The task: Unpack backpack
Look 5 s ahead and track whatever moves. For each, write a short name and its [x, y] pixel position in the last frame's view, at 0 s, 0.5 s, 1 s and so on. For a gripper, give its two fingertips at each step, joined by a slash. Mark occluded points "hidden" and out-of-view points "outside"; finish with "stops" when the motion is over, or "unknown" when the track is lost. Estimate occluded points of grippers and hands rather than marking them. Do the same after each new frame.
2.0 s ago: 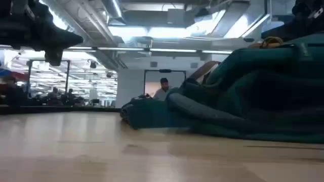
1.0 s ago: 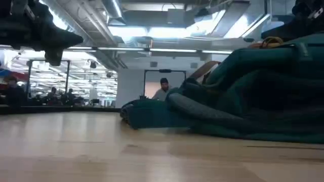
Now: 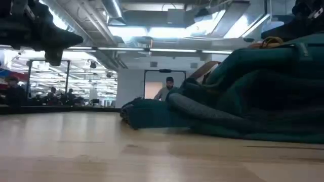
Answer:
right gripper: [261, 35]/[263, 37] [261, 35]/[263, 37] [261, 35]/[263, 37] [261, 35]/[263, 37] [261, 35]/[263, 37] [261, 35]/[263, 37] [261, 35]/[263, 37] [261, 35]/[263, 37] [260, 35]/[261, 37] [261, 13]/[262, 15] [233, 21]/[235, 23]

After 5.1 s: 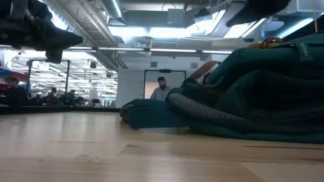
dark green backpack: [263, 91] [263, 91] [263, 91] [263, 91] [262, 93] [249, 91] [237, 87] stops
right gripper: [226, 24]/[228, 26] [210, 39]/[213, 41] [225, 61]/[230, 62] [227, 70]/[237, 70] [228, 83]/[235, 83] [208, 80]/[212, 80] [177, 66]/[182, 68] [171, 67]/[177, 68] [187, 77]/[193, 77] [204, 79]/[211, 79] [201, 80]/[207, 80]

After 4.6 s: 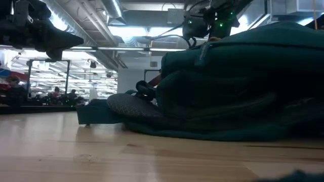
dark green backpack: [236, 87] [236, 86] [235, 86] [234, 85] [233, 85] [231, 85] [223, 85] [215, 85] stops
left gripper: [84, 40]/[82, 42] [84, 41]/[82, 42] [84, 41]/[82, 42] [84, 41]/[82, 42] [84, 41]/[82, 42] [84, 41]/[82, 42] [85, 48]/[83, 49] [86, 54]/[85, 56] [96, 54]/[94, 55] [105, 55]/[103, 57] [115, 52]/[114, 53]
right gripper: [208, 79]/[214, 79] [199, 81]/[205, 81] [191, 82]/[196, 82] [190, 83]/[194, 83] [198, 83]/[202, 83] [187, 81]/[191, 81] [182, 74]/[186, 74] [177, 67]/[181, 67] stops

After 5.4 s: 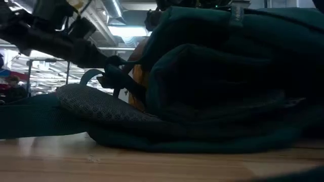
dark green backpack: [215, 84] [217, 84] [217, 85] [219, 88] [222, 92] [226, 92] [226, 92] [226, 92] [225, 92] [220, 90] [216, 89]
left gripper: [123, 66]/[120, 67] [137, 70]/[132, 72] [139, 74]/[132, 76] [134, 90]/[127, 92] [119, 98]/[114, 99] [114, 99]/[112, 100] stops
right gripper: [177, 65]/[181, 65] [176, 63]/[180, 63] [177, 64]/[181, 64] [179, 69]/[183, 69] [179, 70]/[183, 70] [179, 70]/[183, 70] [178, 69]/[182, 69] [180, 70]/[185, 70] [181, 59]/[189, 59] [187, 32]/[195, 32] outside

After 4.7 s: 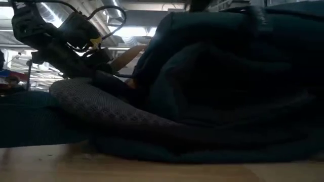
dark green backpack: [216, 89] [216, 89] [216, 88] [226, 91] [229, 93] stops
left gripper: [115, 99]/[113, 99] [116, 99]/[113, 99] [116, 99]/[113, 99] [123, 48]/[116, 50] [148, 25]/[141, 31] [173, 28]/[166, 35] [188, 35]/[181, 41] [196, 41]/[190, 46] [195, 45]/[189, 49] [194, 44]/[189, 49] [189, 50]/[185, 53]

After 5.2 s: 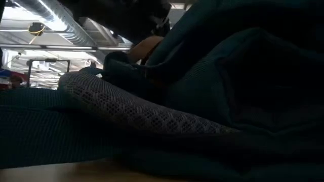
dark green backpack: [229, 93] [229, 93] [224, 92] [198, 86] [191, 85] stops
left gripper: [185, 55]/[182, 57] outside outside outside outside outside outside outside outside outside [148, 40]/[146, 42]

